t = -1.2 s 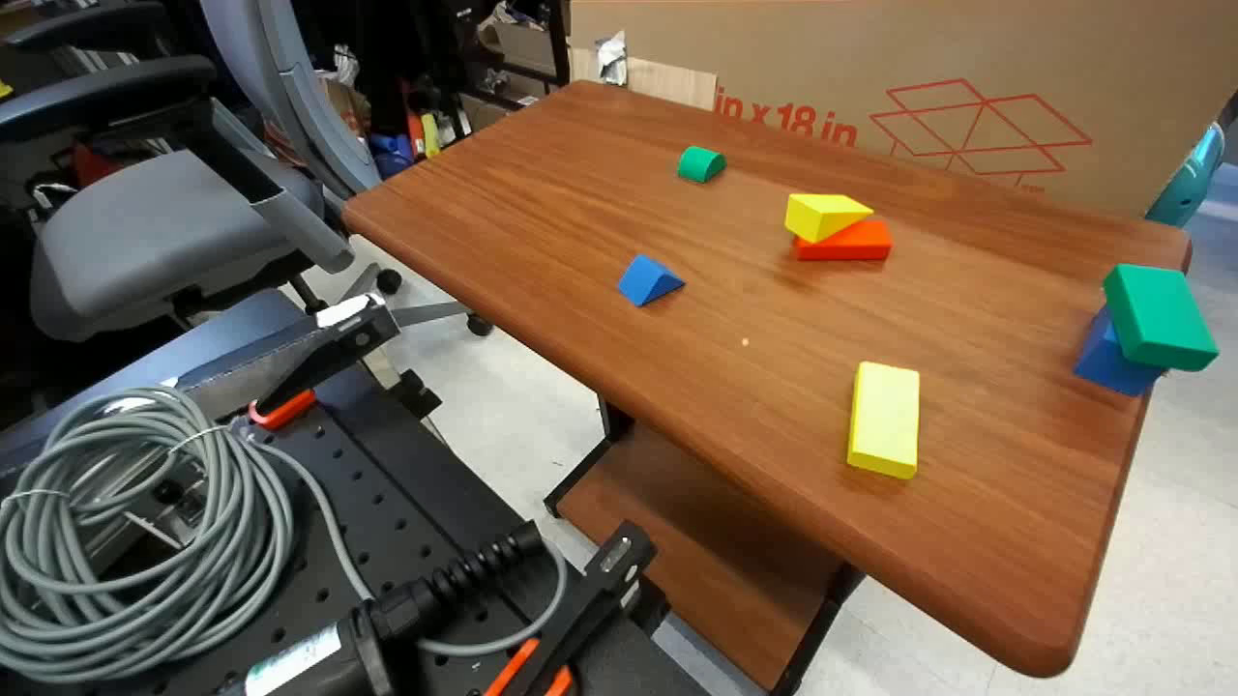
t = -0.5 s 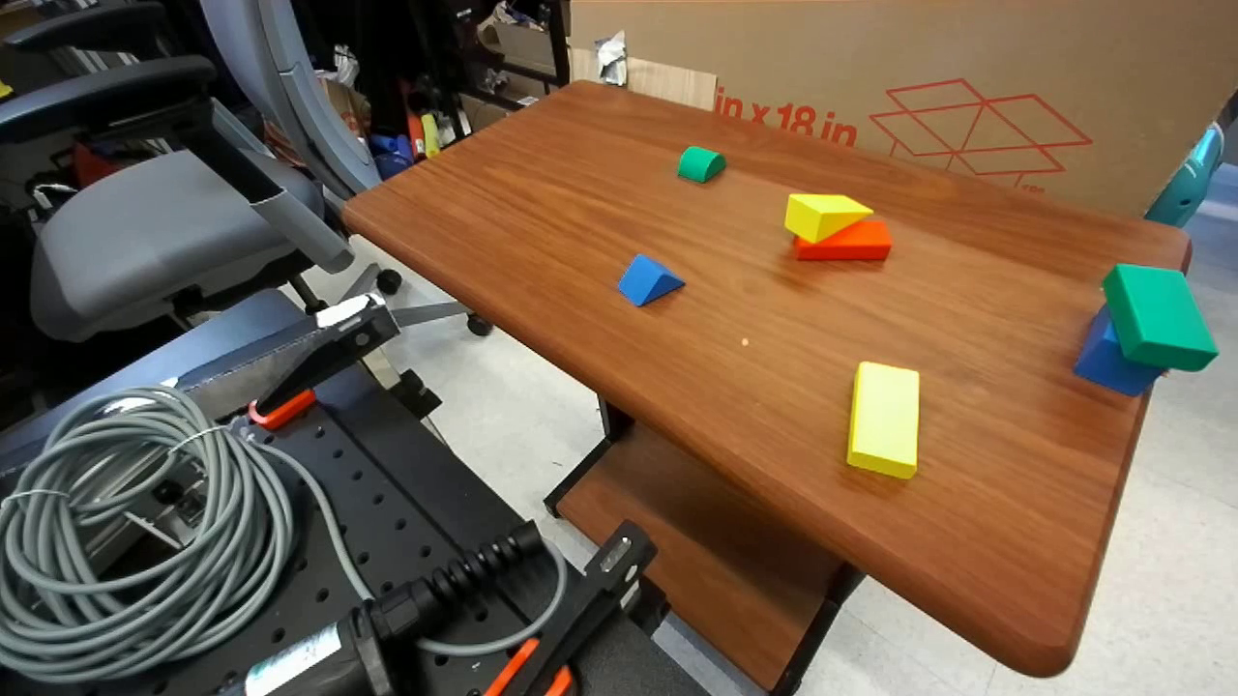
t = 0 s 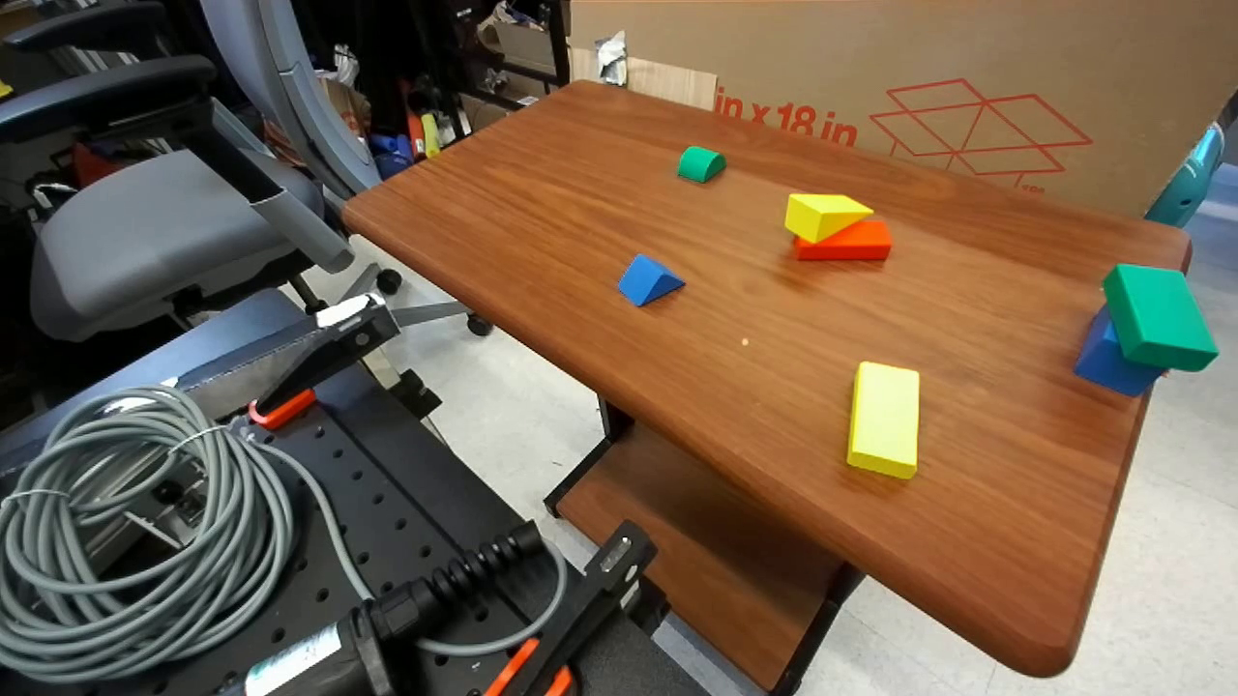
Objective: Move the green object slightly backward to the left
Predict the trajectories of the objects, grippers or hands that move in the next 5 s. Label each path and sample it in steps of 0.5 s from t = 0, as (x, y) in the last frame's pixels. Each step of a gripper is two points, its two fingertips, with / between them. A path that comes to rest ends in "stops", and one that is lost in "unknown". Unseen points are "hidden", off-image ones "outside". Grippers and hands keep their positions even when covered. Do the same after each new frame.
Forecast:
gripper: outside outside outside outside outside (720, 36)/(620, 23) (742, 80)/(648, 61) (753, 142)/(664, 118) (747, 178)/(662, 153) (756, 182)/(671, 160) (726, 178)/(668, 166)

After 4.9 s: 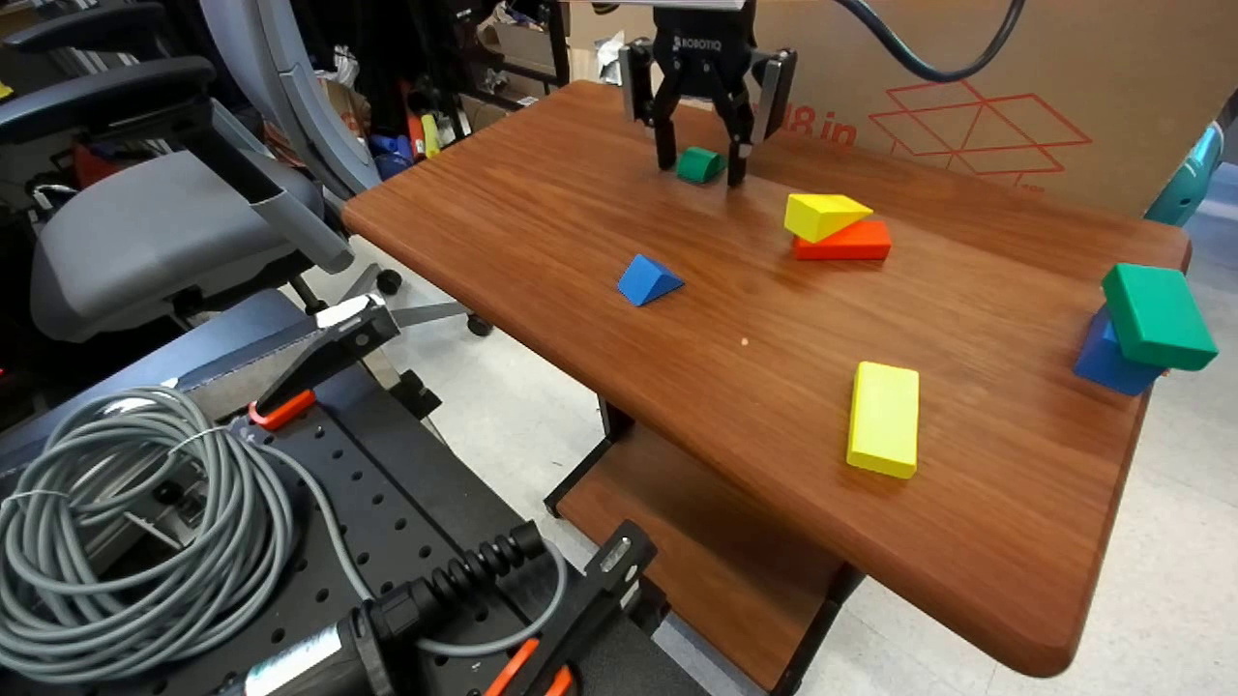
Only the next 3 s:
green half-cylinder block: (700, 164) (691, 152) (653, 112) (574, 126) (519, 176) (511, 201) (515, 203)
gripper: (733, 180)/(668, 166) (710, 158)/(680, 155) (689, 107)/(657, 105) (583, 131)/(551, 129) (536, 183)/(506, 182) (535, 198)/(497, 200) (546, 155)/(465, 161)

